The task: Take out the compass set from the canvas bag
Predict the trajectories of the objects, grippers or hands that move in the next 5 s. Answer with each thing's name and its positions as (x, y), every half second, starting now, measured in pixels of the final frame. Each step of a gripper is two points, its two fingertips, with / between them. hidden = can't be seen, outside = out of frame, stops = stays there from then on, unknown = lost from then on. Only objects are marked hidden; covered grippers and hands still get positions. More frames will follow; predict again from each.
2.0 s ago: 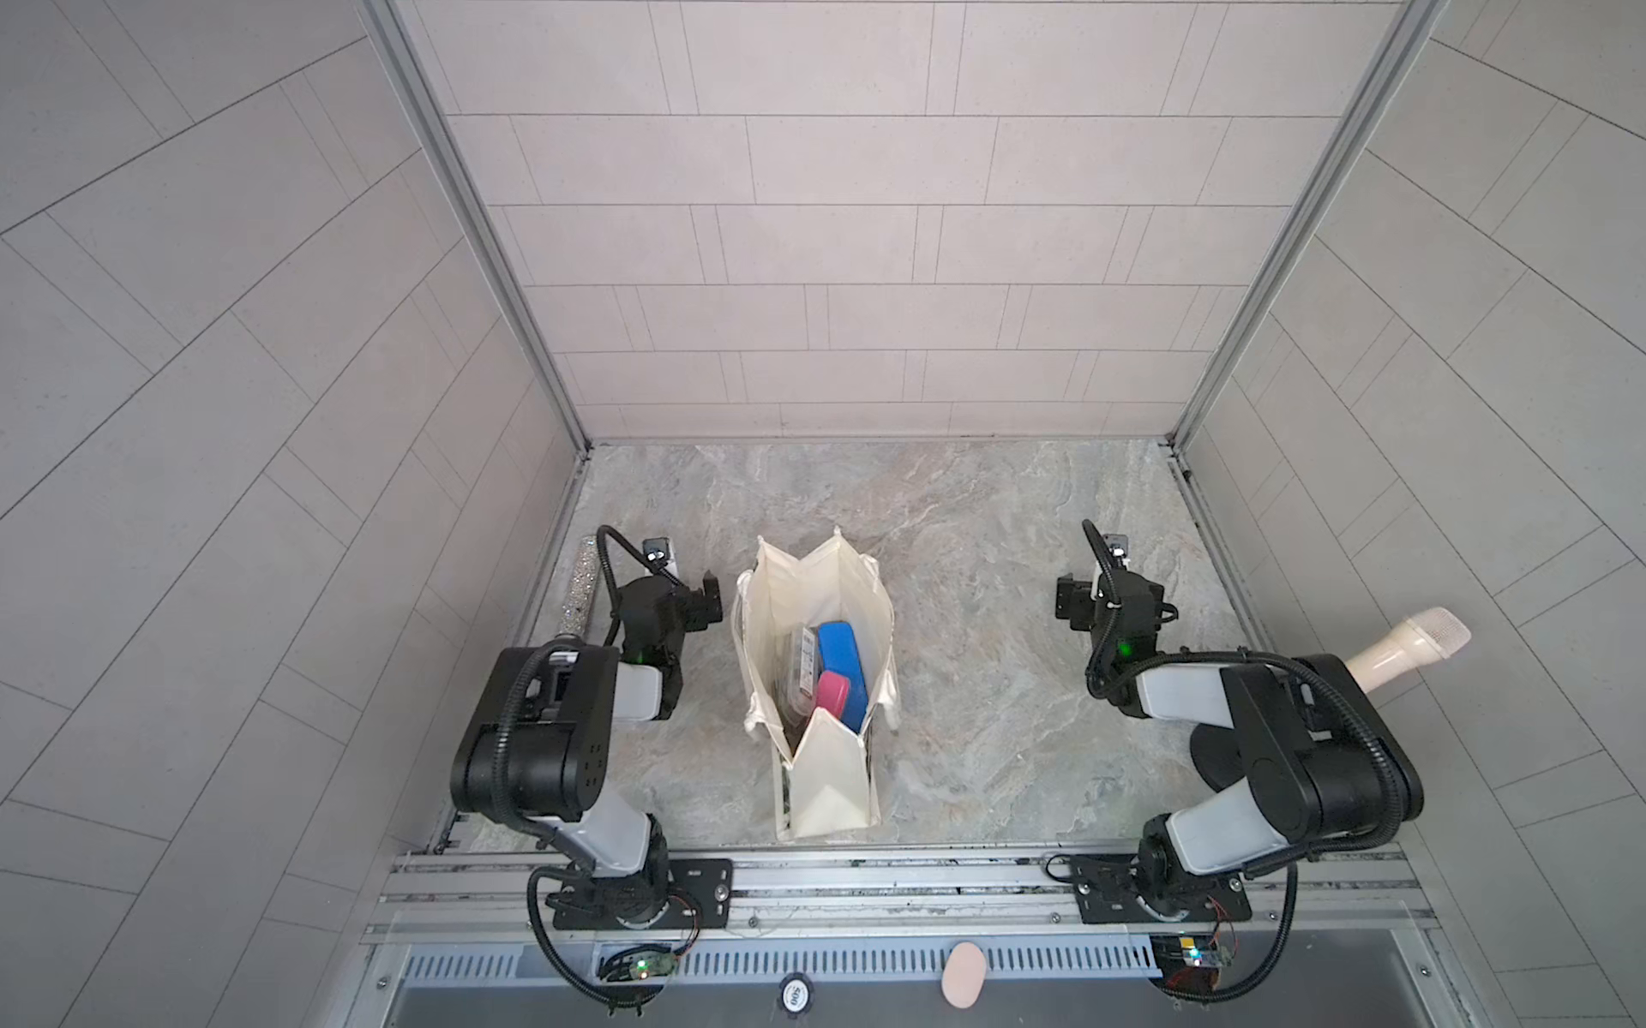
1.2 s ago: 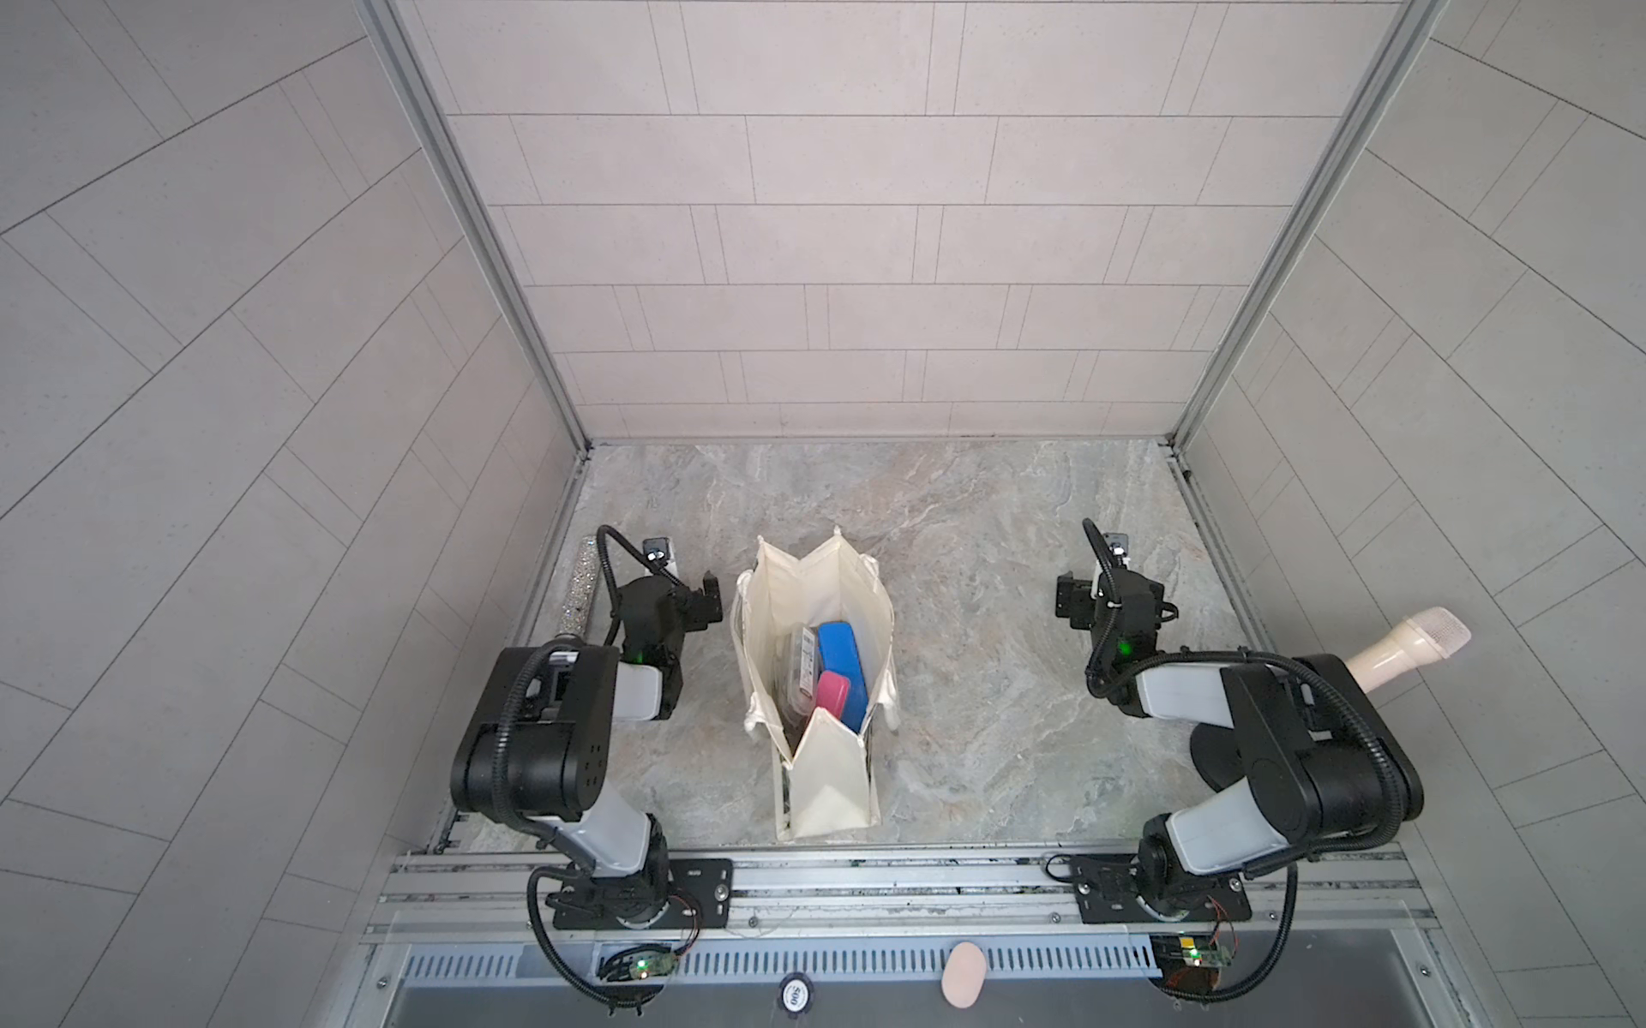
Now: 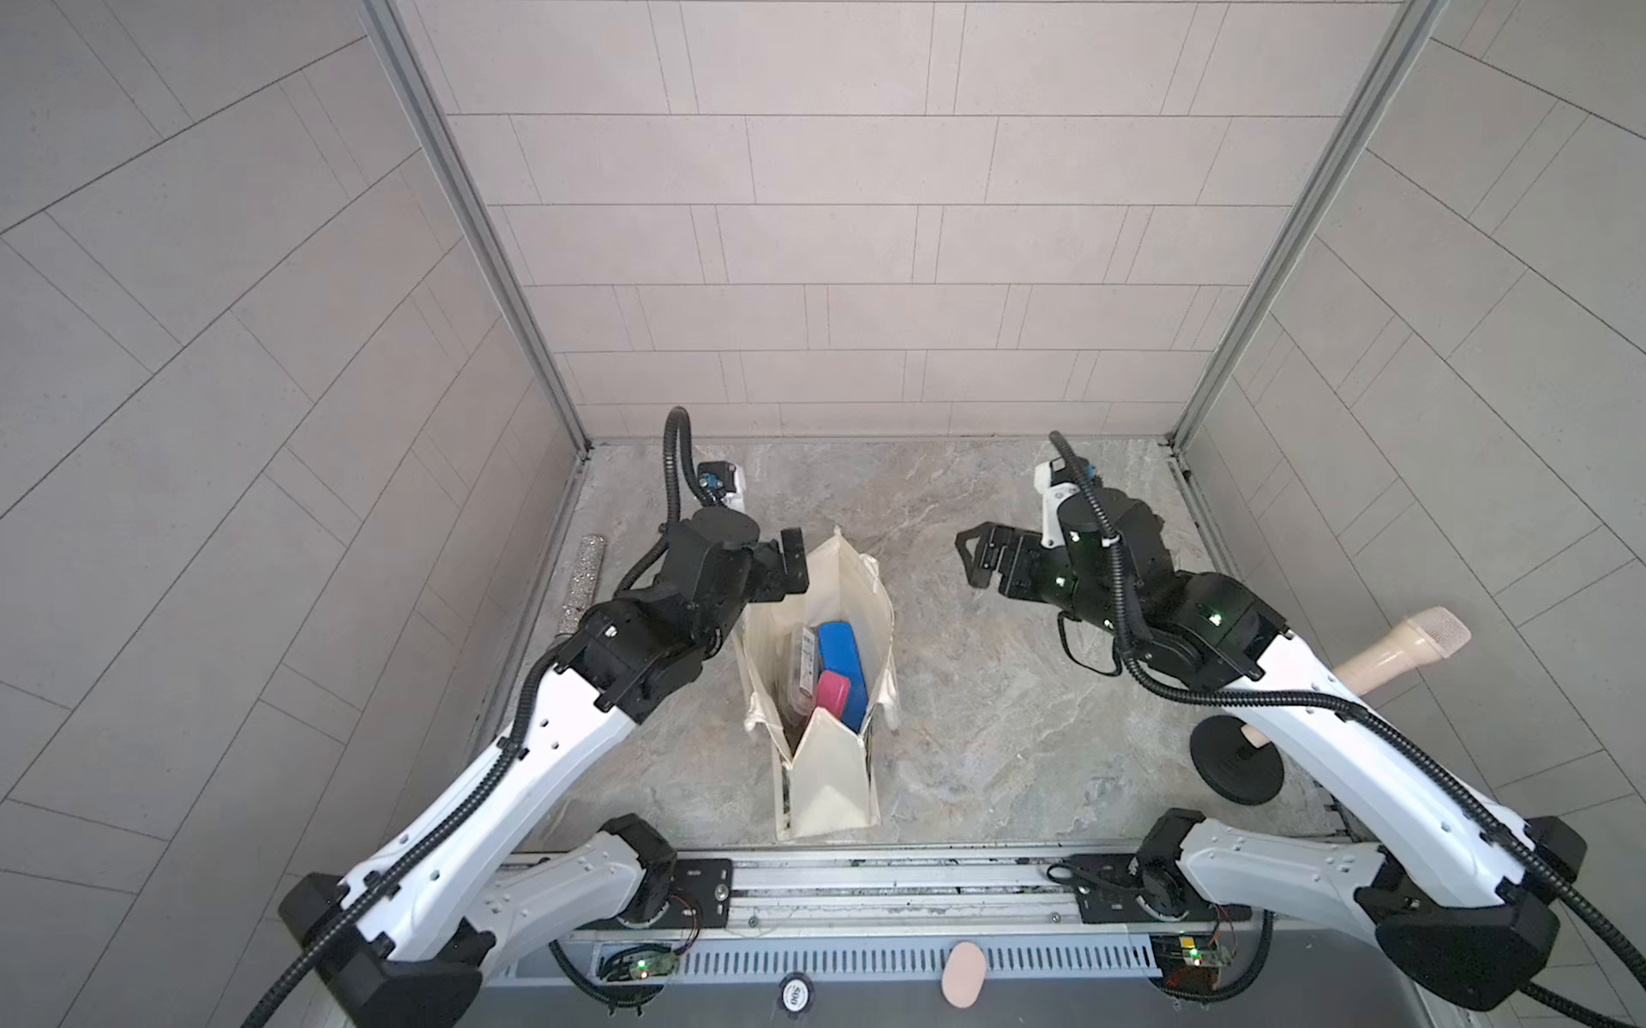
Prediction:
cream canvas bag: (818, 678) (818, 678) (828, 678) (812, 659) (799, 636) stops
pink compass set case: (831, 699) (831, 699) (826, 707) (791, 678) (775, 646) (770, 650) stops
blue plastic case: (844, 673) (844, 673) (846, 673) (815, 652) (802, 627) stops
clear compass set case: (800, 671) (800, 671) (802, 668) (784, 637) (782, 604) hidden hidden hidden hidden (787, 601) hidden
left gripper: (802, 535)/(784, 535) (774, 617)/(756, 617) (769, 619)/(761, 617) (771, 595)/(763, 592) (799, 574)/(791, 571) (795, 596)/(787, 594) (797, 596)/(790, 594) (801, 598)/(790, 595) (798, 612)/(780, 608) (784, 629)/(766, 624) (790, 630)/(774, 625)
right gripper: (957, 542)/(964, 532) (880, 614)/(887, 604) (880, 619)/(887, 609) (879, 618)/(886, 609) (866, 644)/(874, 636) (876, 622)/(884, 615) (880, 563)/(888, 555) stops

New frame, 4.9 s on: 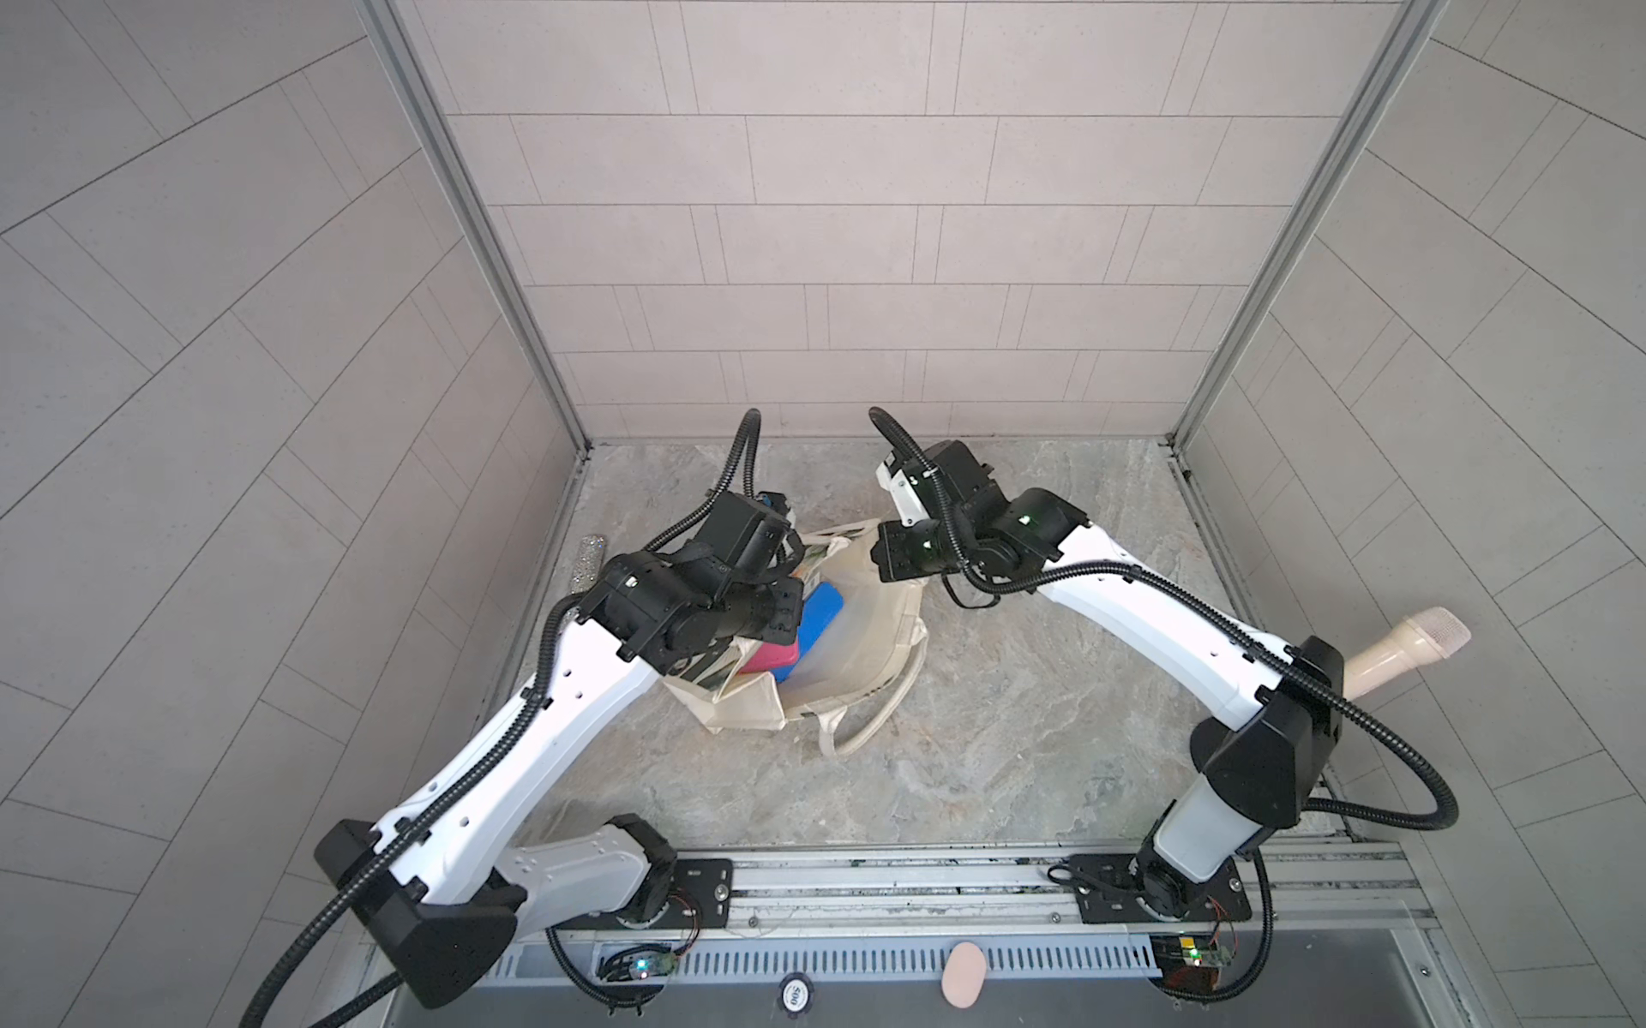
cream canvas bag: (805, 635) (805, 640) (815, 625) (804, 594) (800, 568) (803, 582) (808, 588) (812, 597) stops
pink compass set case: (764, 655) (761, 655) (800, 648) (777, 612) (772, 582) (776, 598) (791, 608) (783, 615) stops
blue plastic case: (805, 630) (805, 630) (823, 619) (818, 605) (811, 574) (795, 568) hidden hidden (808, 581) stops
clear compass set case: hidden (790, 604) (802, 599) (806, 573) (808, 540) hidden hidden hidden (815, 589) (815, 589) hidden
left gripper: (792, 632)/(774, 627) (779, 619)/(772, 617) (795, 583)/(787, 581) (795, 526)/(787, 523) (798, 501)/(790, 499) (805, 580)/(797, 577) (824, 568)/(816, 565) (817, 581)/(809, 578) (805, 600)/(797, 597) stops
right gripper: (872, 558)/(877, 547) (880, 583)/(885, 573) (892, 604)/(898, 596) (875, 598)/(882, 588) (867, 600)/(872, 590) (875, 621)/(881, 613) (859, 621)/(867, 607) (823, 680)/(828, 645) (848, 638)/(853, 622) (826, 612)/(833, 600) (806, 621)/(815, 601)

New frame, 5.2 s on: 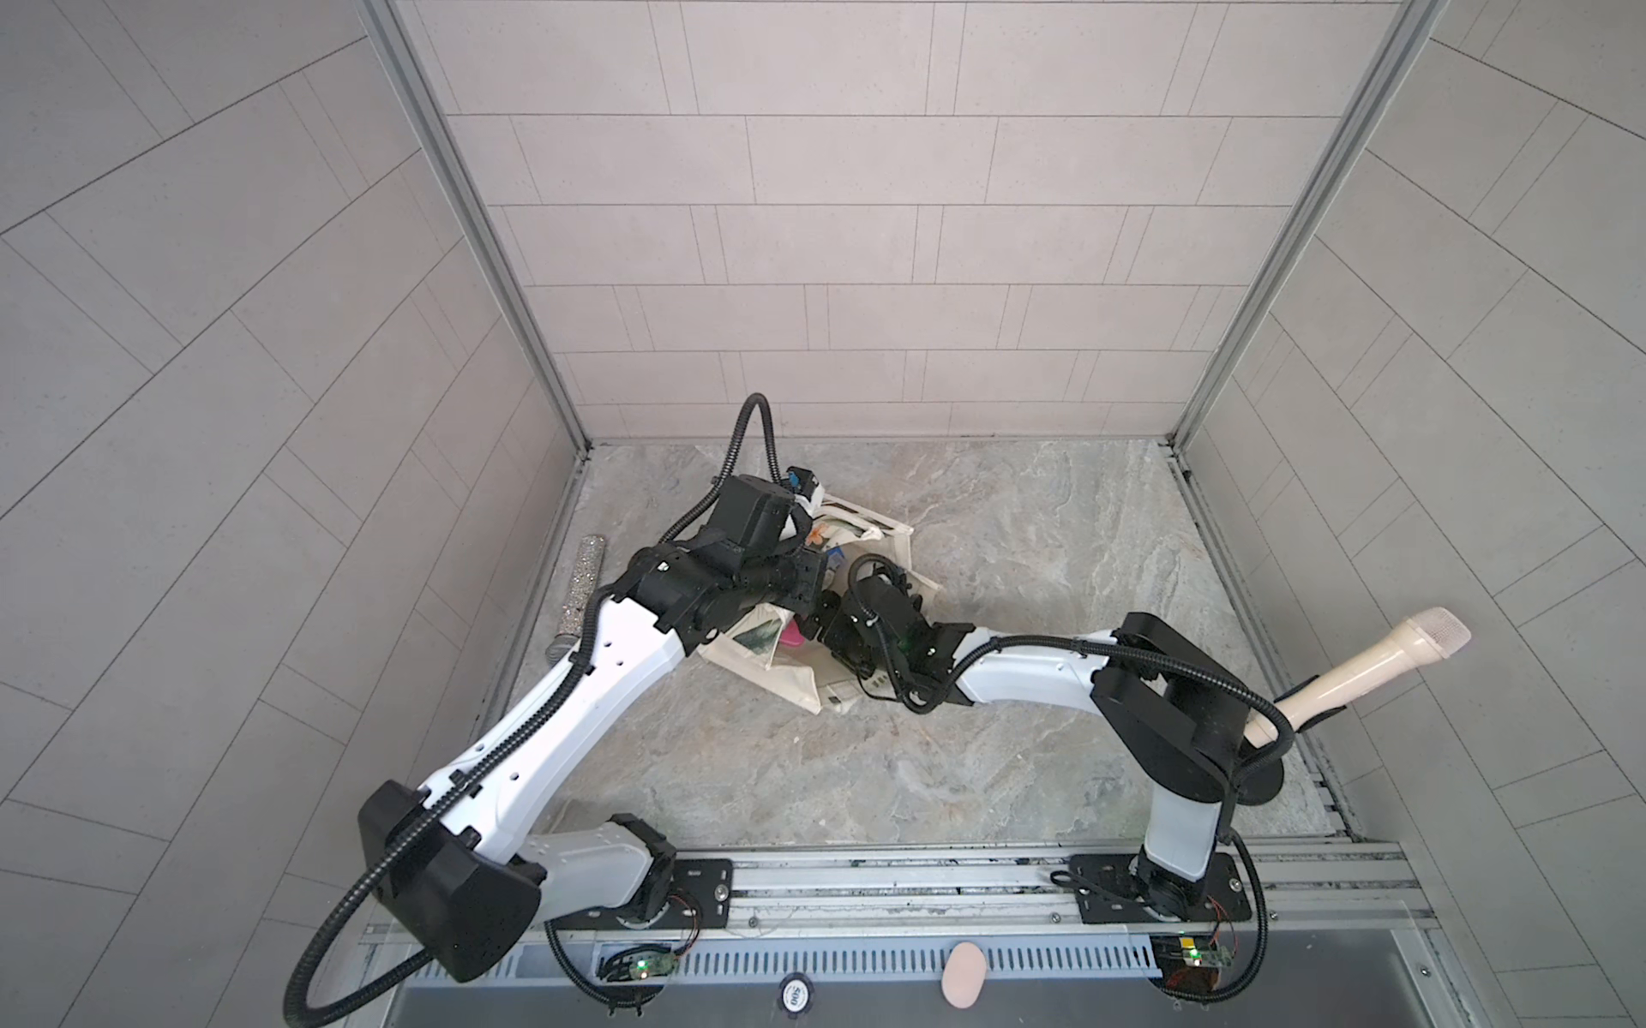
pink compass set case: (779, 627) hidden hidden (780, 620) (781, 625) (776, 626) (774, 627) (773, 627) (770, 627) (777, 627) (843, 610)
right gripper: (800, 627)/(810, 604) (790, 629)/(801, 604) (786, 628)/(796, 603) (794, 609)/(804, 588) (800, 613)/(811, 589) (791, 629)/(801, 603) (782, 636)/(793, 611) (779, 635)/(788, 616) (777, 631)/(783, 619) (791, 630)/(796, 621) (872, 620)/(877, 611)

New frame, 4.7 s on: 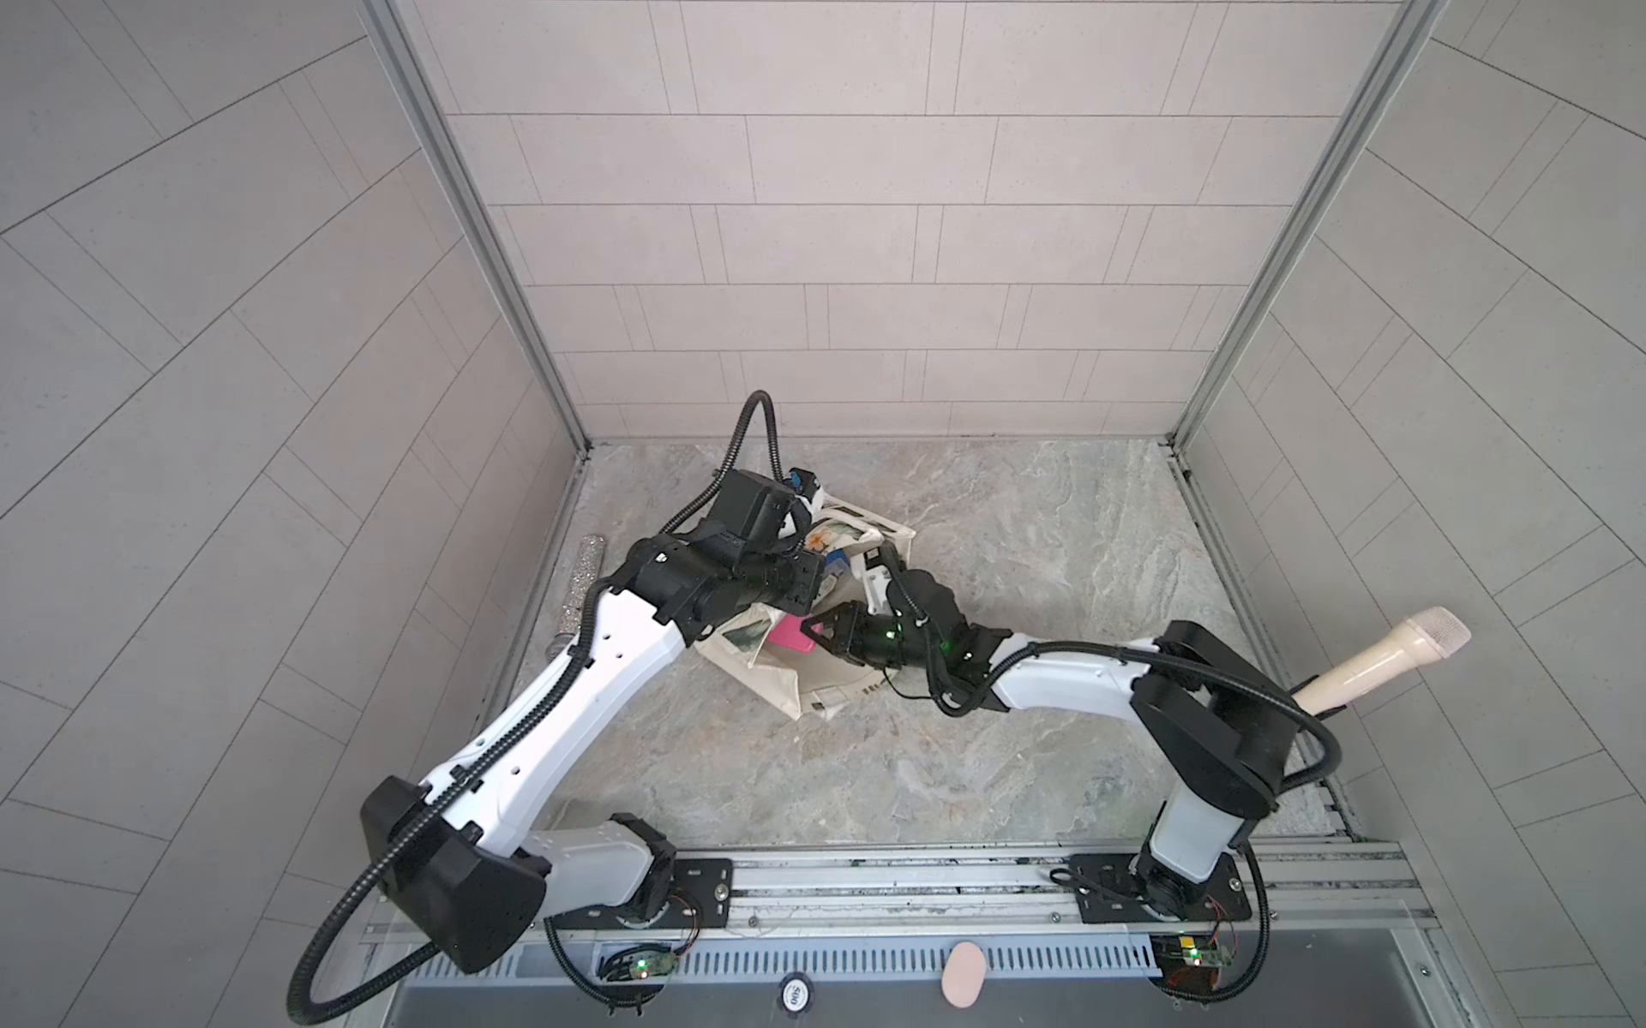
pink compass set case: (782, 627) (885, 599) (978, 602) (1034, 604) hidden hidden hidden (1054, 558) hidden hidden (1057, 558)
right gripper: (800, 630)/(805, 622) (921, 614)/(926, 604) (1003, 616)/(1008, 606) (1035, 600)/(1042, 590) (1008, 563)/(1016, 553) (998, 545)/(1008, 535) (1006, 556)/(1015, 545) (1012, 568)/(1018, 553) (1005, 578)/(1000, 553) (966, 626)/(966, 608) (921, 659)/(926, 649)

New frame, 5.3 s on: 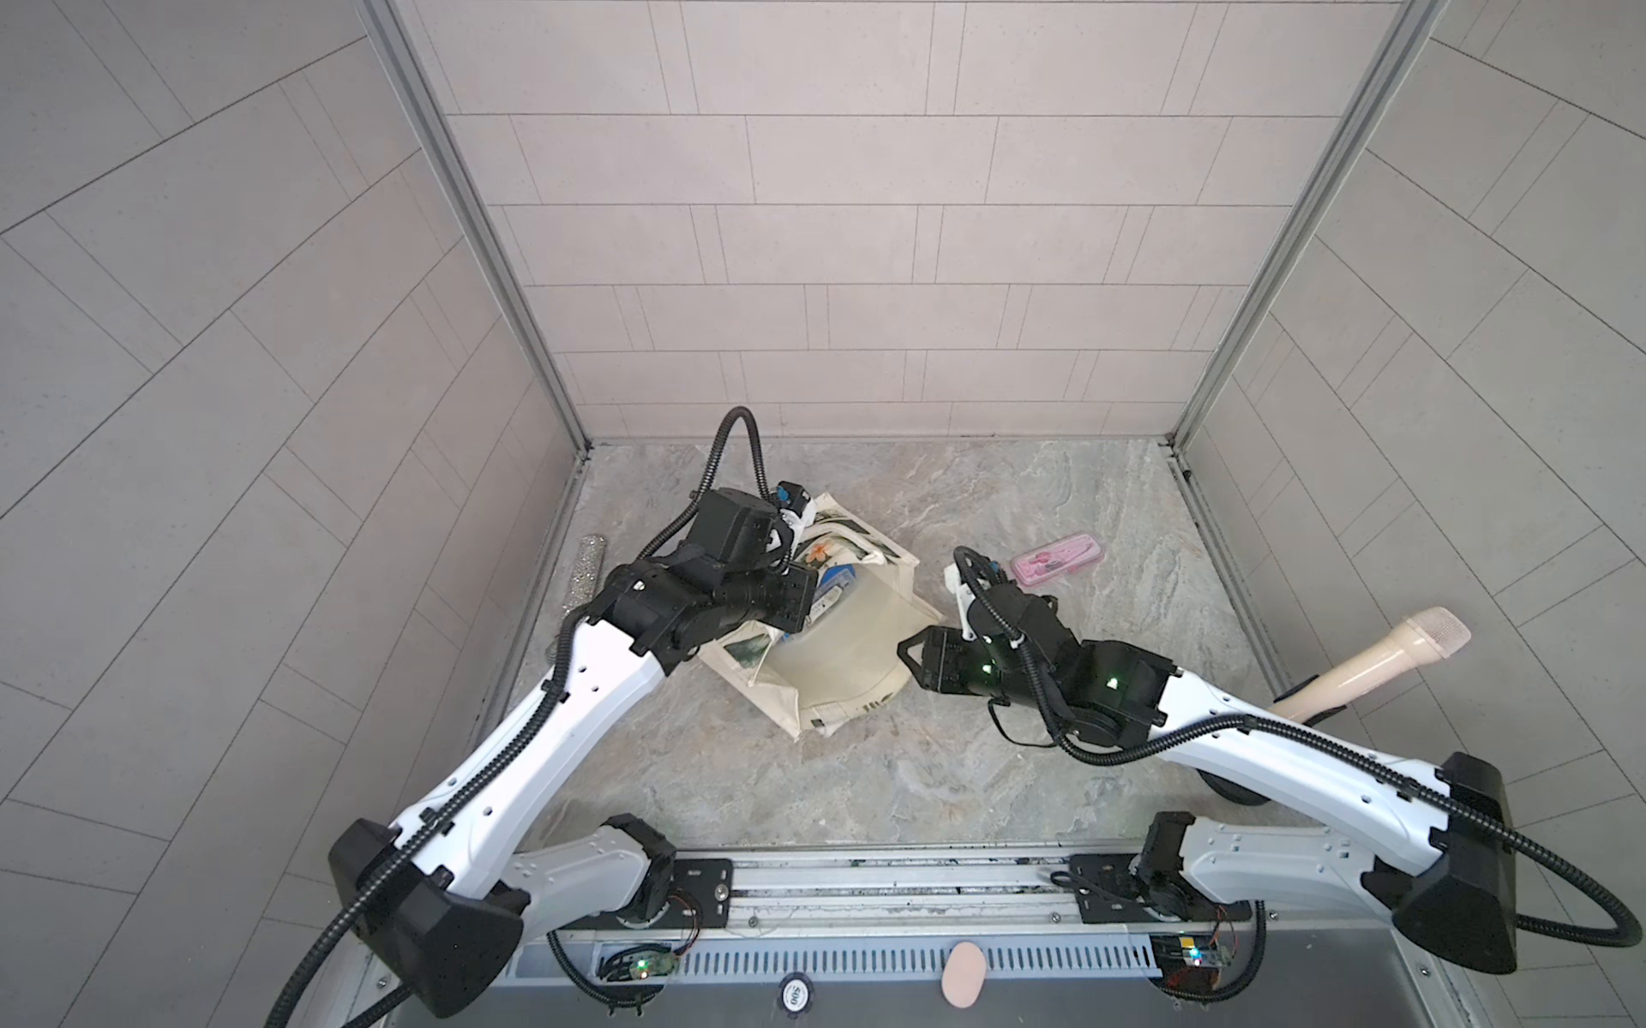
right gripper: (898, 653)/(903, 642) (877, 642)/(885, 632) (867, 642)/(867, 625) (867, 689)/(836, 635) (814, 682)/(795, 636) (809, 660)/(799, 621) (802, 648)/(806, 615) (800, 638)/(810, 605) stops

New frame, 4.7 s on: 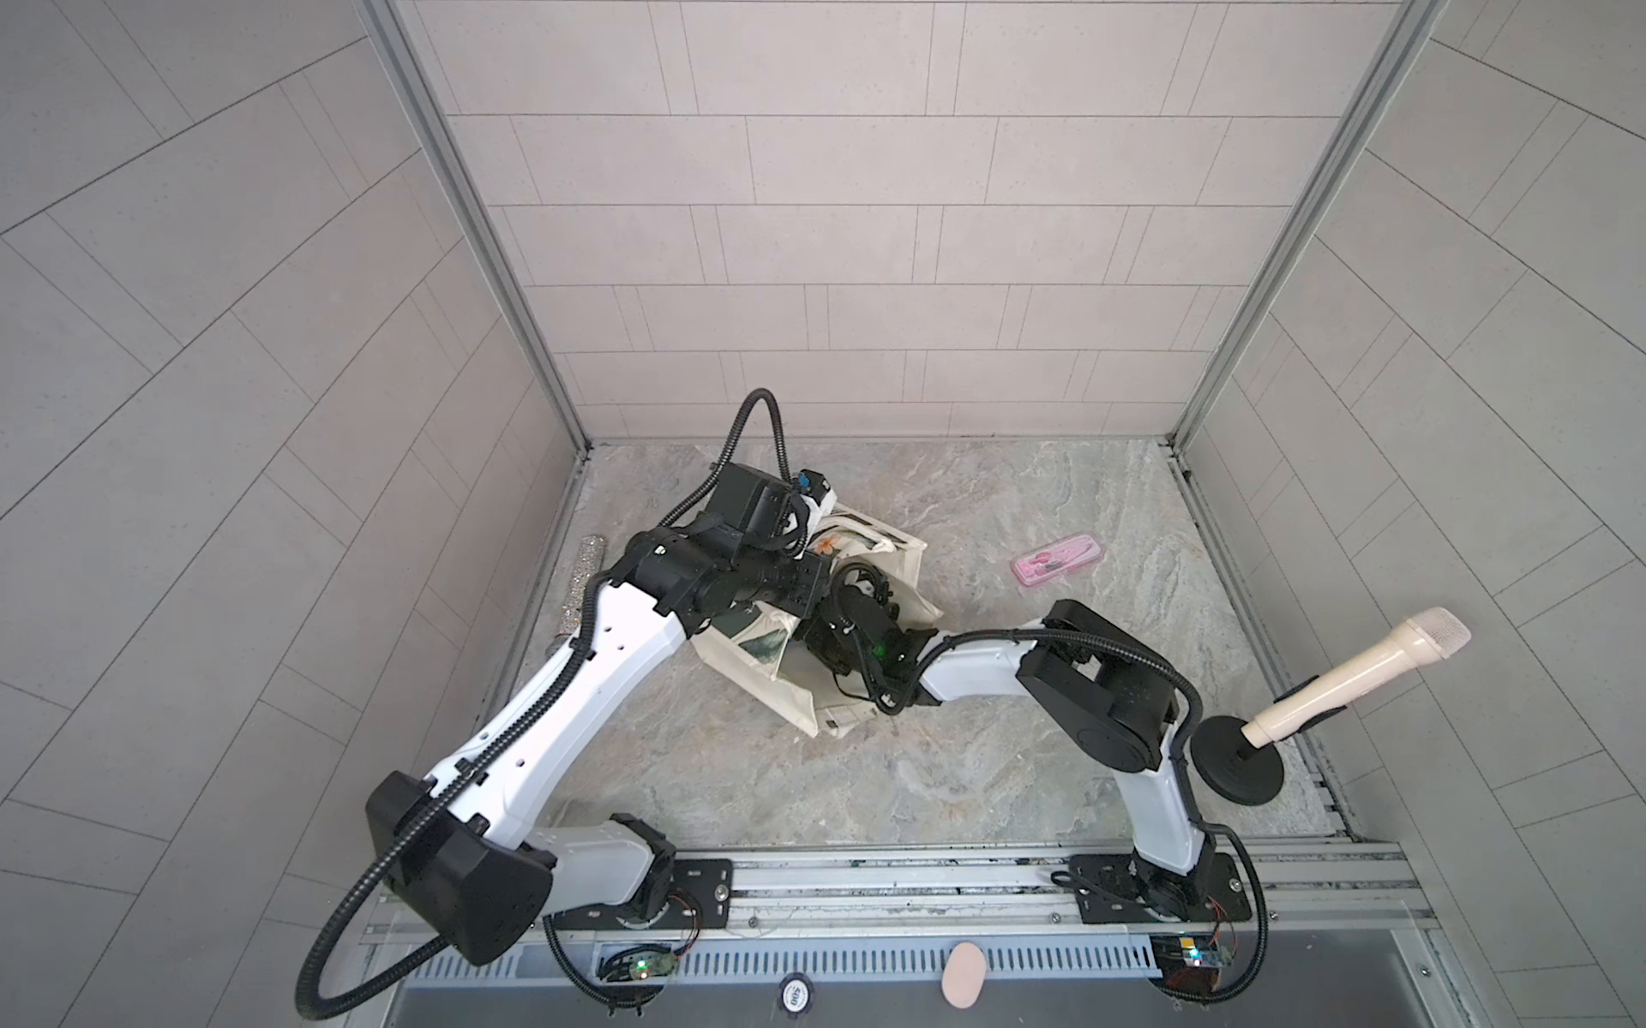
clear compass set case: hidden hidden hidden (844, 596) (857, 600) (907, 607) (987, 613) (1067, 619) (1074, 594) (1070, 575) (1065, 571)
right gripper: (792, 635)/(808, 604) (800, 627)/(810, 604) (802, 627)/(810, 612) (812, 627)/(820, 618) (835, 635)/(844, 628) (885, 646)/(896, 638) (963, 653)/(975, 645) (1041, 660)/(1054, 652) (1044, 624)/(1057, 616) (1037, 596)/(1050, 589) (1034, 589)/(1047, 581)

